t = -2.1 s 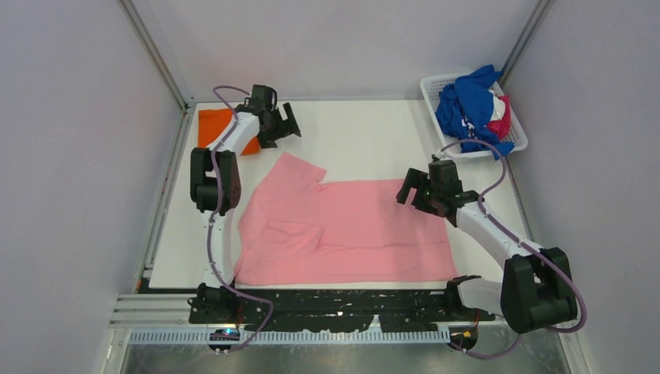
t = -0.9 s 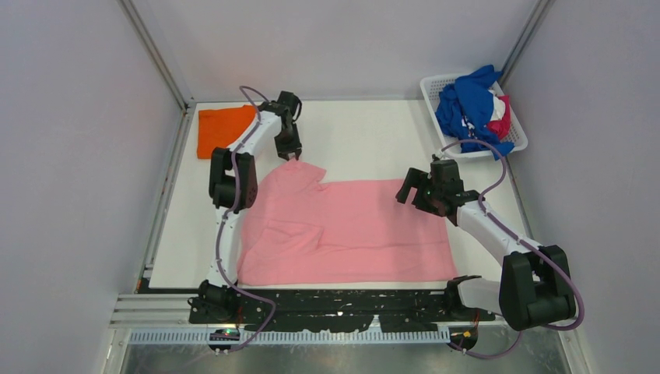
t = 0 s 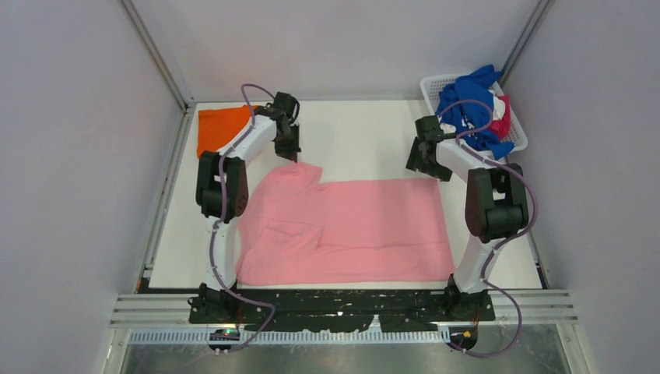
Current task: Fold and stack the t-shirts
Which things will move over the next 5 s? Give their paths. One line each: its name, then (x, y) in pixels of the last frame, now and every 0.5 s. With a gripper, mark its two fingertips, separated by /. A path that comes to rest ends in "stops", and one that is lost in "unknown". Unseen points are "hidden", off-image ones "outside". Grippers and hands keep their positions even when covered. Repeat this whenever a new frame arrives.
pink t-shirt: (339, 229) (339, 229) (339, 229) (341, 231) (344, 235) (345, 240) (345, 245) stops
robot's left gripper: (296, 160)/(297, 160) (298, 162)/(298, 162) (295, 163)/(296, 163) (295, 168)/(296, 168) (292, 186)/(293, 186) (280, 197)/(280, 197) (274, 207)/(275, 207) (272, 230)/(272, 230) (260, 256)/(286, 254) (283, 228)/(310, 226) (294, 258)/(317, 257)
robot's right gripper: (415, 171)/(441, 179) (420, 177)/(437, 183) (428, 182)/(430, 182) (427, 182)/(428, 182) (427, 190)/(428, 190) (435, 202)/(437, 202) (438, 207)/(440, 207) (439, 221)/(441, 221) (430, 226)/(461, 235) (422, 208)/(452, 217) (416, 209)/(446, 217)

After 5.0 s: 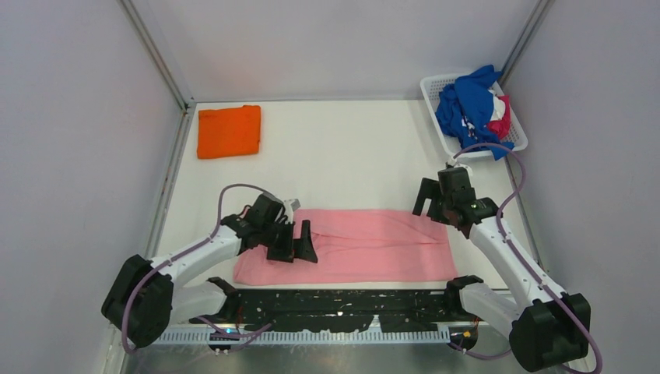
pink t-shirt: (345, 246) (345, 246) (345, 247) (344, 248) (344, 248) (345, 248) (350, 230) (354, 203) (352, 189) stops
robot's left gripper: (293, 260)/(317, 259) (282, 244)/(308, 244) (259, 269)/(288, 262) (274, 243)/(302, 236) (290, 255)/(316, 249) (279, 246)/(304, 237) (285, 234)/(302, 215) (314, 140)/(330, 121) (347, 125)/(356, 104) (347, 117)/(360, 98) (315, 179)/(339, 173)
robot's right gripper: (416, 209)/(446, 217) (411, 208)/(440, 216) (410, 209)/(439, 216) (410, 210)/(439, 216) (410, 210)/(439, 216) (398, 211)/(424, 214) (383, 216)/(408, 217) (372, 225)/(396, 224) (337, 249)/(356, 240) (346, 219)/(369, 211) (380, 229)/(406, 227)

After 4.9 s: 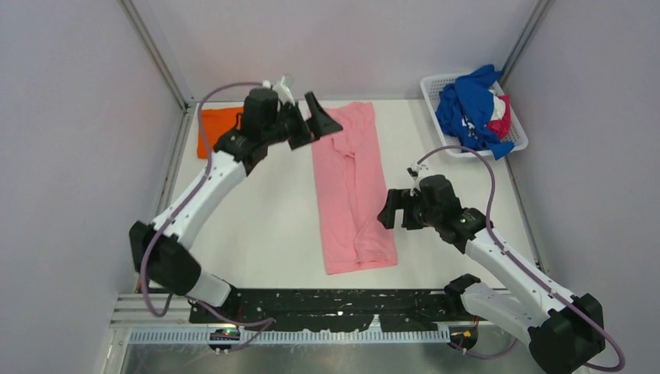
pink t-shirt: (352, 188) (352, 188) (352, 188) (351, 190) (350, 192) (350, 186) (349, 177) (349, 168) stops
robot's left gripper: (320, 138)/(342, 128) (307, 269)/(332, 269) (325, 274)/(336, 273) (331, 272)/(332, 272) (322, 282)/(323, 282) (328, 259)/(329, 259) (329, 212)/(330, 212) (320, 182)/(321, 182) (321, 174)/(322, 174) (304, 169)/(328, 159) (297, 203)/(322, 194)
robot's right gripper: (378, 219)/(404, 218) (381, 251)/(405, 252) (383, 260)/(399, 261) (391, 262)/(393, 262) (391, 276)/(392, 276) (384, 254)/(385, 254) (376, 209)/(377, 209) (375, 176)/(376, 177) (375, 167)/(376, 168) (368, 149)/(387, 162) (379, 184)/(400, 195)

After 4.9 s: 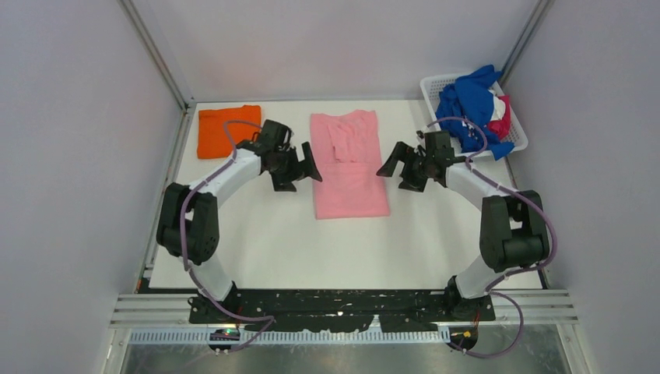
pink t-shirt: (349, 164) (349, 164) (349, 164) (349, 164) (346, 173) (343, 206) (343, 202) (343, 193) (343, 186) stops
robot's left gripper: (297, 190)/(321, 179) (306, 223)/(324, 216) (315, 220)/(321, 218) (320, 216)/(321, 216) (319, 219)/(319, 219) (303, 262)/(304, 262) (305, 249)/(306, 249) (308, 203)/(308, 203) (309, 167)/(310, 167) (311, 156)/(311, 156) (308, 157)/(315, 154)
robot's right gripper: (378, 174)/(398, 185) (379, 205)/(401, 215) (378, 207)/(401, 215) (377, 209)/(391, 213) (383, 214)/(384, 214) (379, 257)/(380, 257) (378, 249)/(379, 249) (379, 201)/(380, 202) (379, 170)/(380, 170) (379, 159)/(380, 160) (374, 155)/(382, 159)

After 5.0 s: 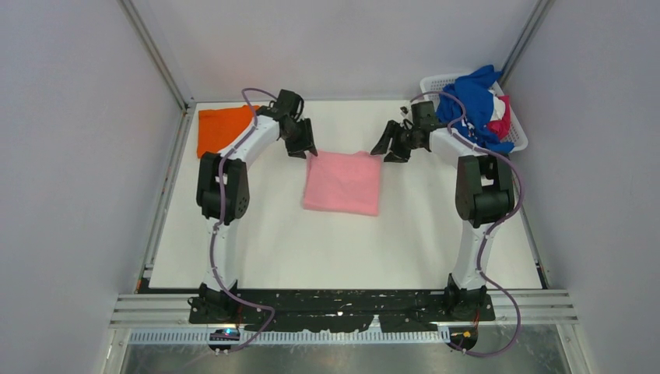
pink t-shirt: (342, 183) (342, 183) (343, 184) (345, 201) (340, 218) (338, 223) (339, 221) (320, 200) (289, 162) (270, 140) (257, 132)
robot's left gripper: (306, 156)/(316, 154) (307, 157)/(330, 148) (319, 164)/(340, 153) (310, 189)/(332, 178) (296, 202)/(321, 193) (288, 223)/(313, 216) (312, 216)/(313, 215) (296, 184)/(297, 184) (266, 139)/(267, 139) (248, 117)/(249, 117) (237, 105)/(238, 105)
robot's right gripper: (372, 153)/(384, 160) (368, 153)/(387, 162) (356, 151)/(371, 163) (354, 168)/(370, 179) (352, 184)/(371, 193) (386, 177)/(407, 186) (408, 178)/(432, 188) (414, 179)/(438, 189) (421, 178)/(447, 188) stops

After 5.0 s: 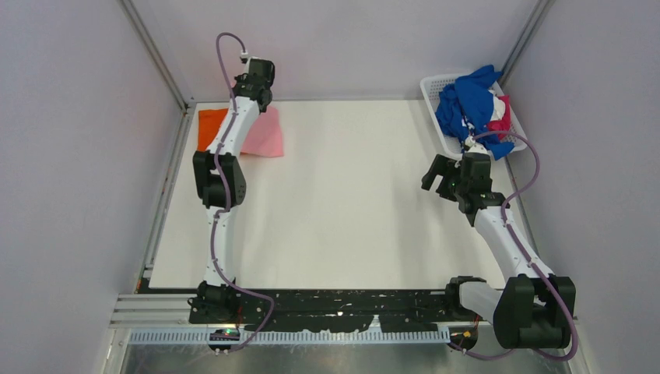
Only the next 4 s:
pink t-shirt: (257, 131) (240, 112) (239, 110) (237, 109) (234, 114) (231, 121) stops
robot's left gripper: (237, 105)/(238, 105) (229, 89)/(230, 89) (228, 82)/(229, 82) (225, 84)/(226, 84) (219, 101)/(220, 102) (197, 92)/(224, 94) (204, 94)/(234, 89) (240, 172)/(270, 165) (240, 201)/(270, 193)

